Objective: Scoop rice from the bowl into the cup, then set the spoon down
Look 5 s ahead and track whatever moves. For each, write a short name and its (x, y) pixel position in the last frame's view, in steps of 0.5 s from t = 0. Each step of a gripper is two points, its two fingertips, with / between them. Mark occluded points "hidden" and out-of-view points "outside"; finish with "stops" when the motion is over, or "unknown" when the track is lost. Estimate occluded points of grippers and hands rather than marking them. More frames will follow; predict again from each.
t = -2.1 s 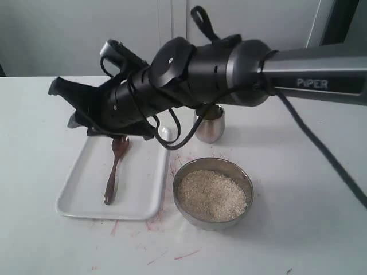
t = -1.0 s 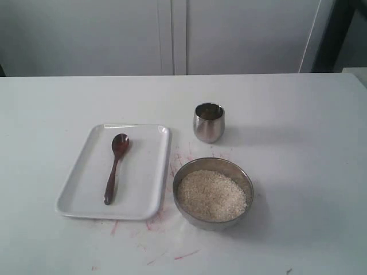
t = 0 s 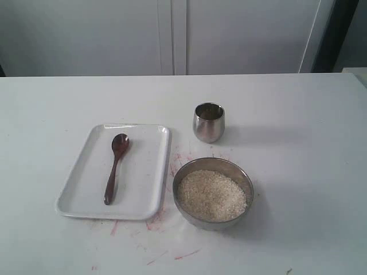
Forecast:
robot's right gripper: outside outside outside outside outside outside (356, 196)/(356, 196) (322, 243)/(322, 243) stops

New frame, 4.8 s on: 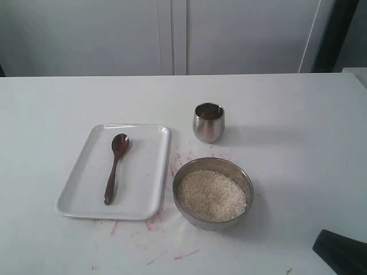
robot's right gripper: (321, 245)/(321, 245) (321, 245)/(321, 245) (321, 244)/(321, 244) (324, 240)/(324, 240) (325, 238)/(325, 237) (325, 237)/(326, 237) (331, 230)/(331, 230) (360, 203)/(360, 203) outside outside outside

